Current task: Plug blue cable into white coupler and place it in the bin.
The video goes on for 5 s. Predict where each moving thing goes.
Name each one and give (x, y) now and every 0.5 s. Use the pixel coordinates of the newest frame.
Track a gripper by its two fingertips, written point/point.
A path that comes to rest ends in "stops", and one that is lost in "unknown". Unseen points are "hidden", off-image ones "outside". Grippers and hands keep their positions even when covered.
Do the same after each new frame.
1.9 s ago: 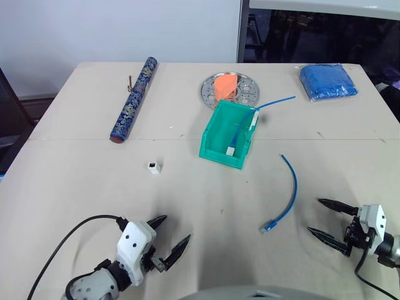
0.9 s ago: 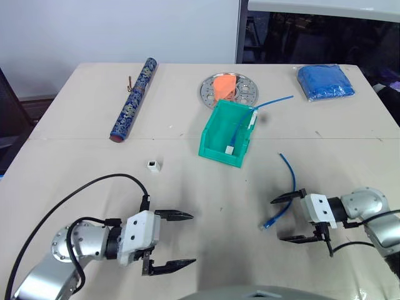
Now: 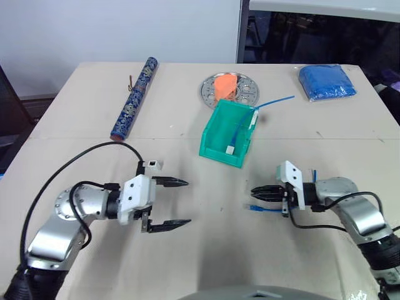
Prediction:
blue network cable: (291, 204) (290, 203) (284, 199) (274, 193) (268, 189) (271, 189) (272, 188) (280, 171) (285, 147) (289, 131) (295, 133)
left gripper: (189, 184)/(191, 220) (198, 189)/(197, 226) (202, 188)/(201, 224) (209, 178)/(210, 210) (220, 167)/(222, 195) (229, 178)/(229, 193) (232, 186)/(231, 192) (242, 177)/(242, 181) (248, 161)/(248, 164) (240, 154)/(244, 160) (189, 163)/(205, 168)
right gripper: (251, 191)/(251, 194) (257, 194)/(256, 207) (263, 199)/(261, 208) (272, 193)/(266, 213) (282, 188)/(272, 217) (287, 184)/(274, 216) (287, 185)/(274, 216) (276, 175)/(266, 198) (262, 157)/(258, 167) (252, 144)/(251, 148) (260, 144)/(258, 148)

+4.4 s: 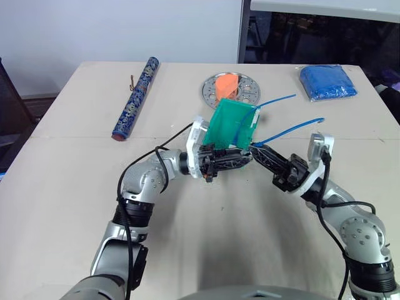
blue network cable: (288, 131) (293, 132) (299, 134) (300, 136) (299, 137) (283, 137) (267, 140) (260, 146) (254, 150) (247, 145) (251, 131)
white coupler: hidden hidden (159, 163) (160, 161) (170, 161) (202, 176) (229, 190) (230, 190) (230, 190) (227, 188) (228, 176)
left gripper: (251, 152)/(252, 159) (199, 161)/(213, 166) (148, 170)/(174, 174) (151, 166)/(168, 167) (165, 162)/(173, 164) (198, 174)/(202, 180) (227, 185)/(227, 195) (228, 185)/(227, 194) (228, 185)/(228, 194) (225, 184)/(226, 196) (214, 182)/(214, 204)
right gripper: (251, 144)/(249, 148) (258, 144)/(257, 148) (266, 144)/(264, 148) (266, 147)/(265, 150) (265, 149)/(263, 152) (249, 161)/(247, 165) (233, 173)/(233, 180) (231, 178)/(230, 184) (230, 181)/(228, 187) (228, 176)/(227, 182) (230, 161)/(229, 167)

